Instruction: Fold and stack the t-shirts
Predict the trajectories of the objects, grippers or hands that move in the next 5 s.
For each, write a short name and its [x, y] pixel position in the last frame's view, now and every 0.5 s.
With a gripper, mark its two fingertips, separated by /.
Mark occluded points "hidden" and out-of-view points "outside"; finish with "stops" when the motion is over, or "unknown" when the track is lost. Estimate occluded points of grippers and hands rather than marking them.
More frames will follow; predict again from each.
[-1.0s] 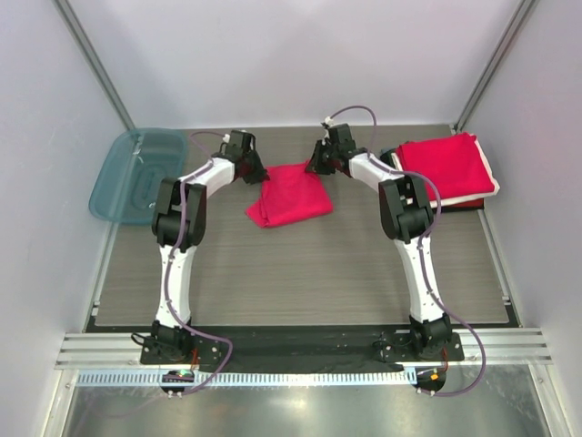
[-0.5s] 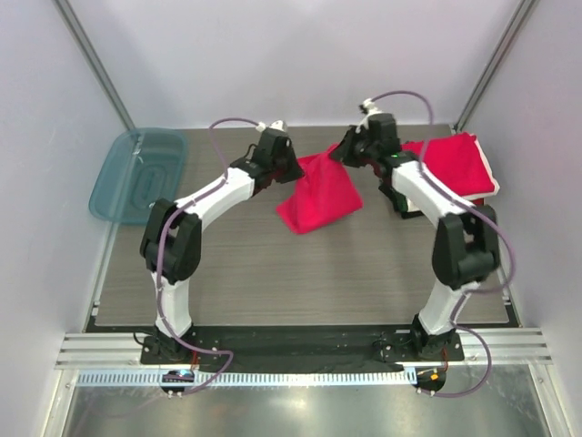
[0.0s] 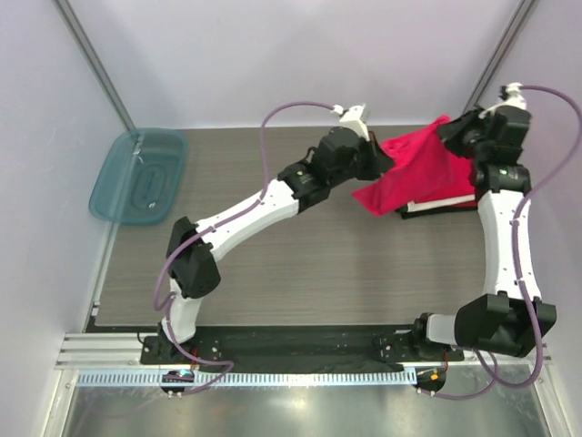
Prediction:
folded red t-shirt: [416, 168] [454, 168] [448, 166] [451, 161] [455, 161] [458, 163] [452, 163] [447, 159] stops
robot's left gripper: [393, 162]/[393, 162] [433, 164]/[434, 164] [432, 138]/[433, 138] [421, 142]/[422, 142] [442, 147]/[443, 147] [446, 145]/[446, 145] [431, 147]/[432, 147] [370, 121]/[383, 116] [344, 126]/[362, 120] [306, 154]/[328, 149] [285, 182]/[308, 178]
robot's right gripper: [439, 129]/[440, 130] [489, 134]/[490, 136] [491, 136]/[493, 137] [484, 131]/[485, 133] [503, 123]/[504, 125] [500, 127]/[501, 129] [491, 131]/[492, 133] [468, 106]/[480, 124] [469, 114]/[479, 124] [424, 154]/[434, 160] [419, 169]/[428, 173]

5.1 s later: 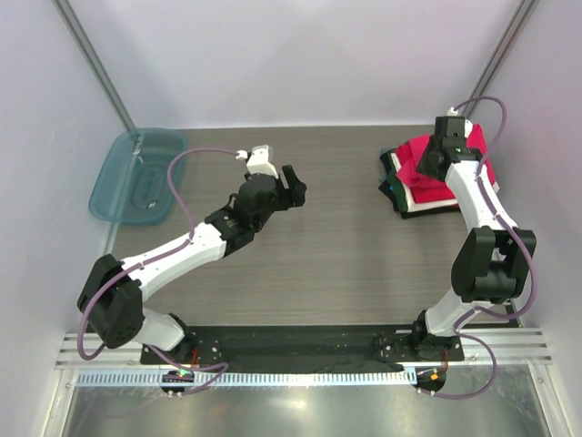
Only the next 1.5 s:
robot's left gripper: [281, 188]/[304, 185] [275, 195]/[298, 193] [275, 195]/[299, 193] [244, 214]/[274, 209]
robot's right gripper: [421, 171]/[431, 175] [423, 185]/[427, 186] [416, 182]/[436, 188] [367, 191]/[394, 196]

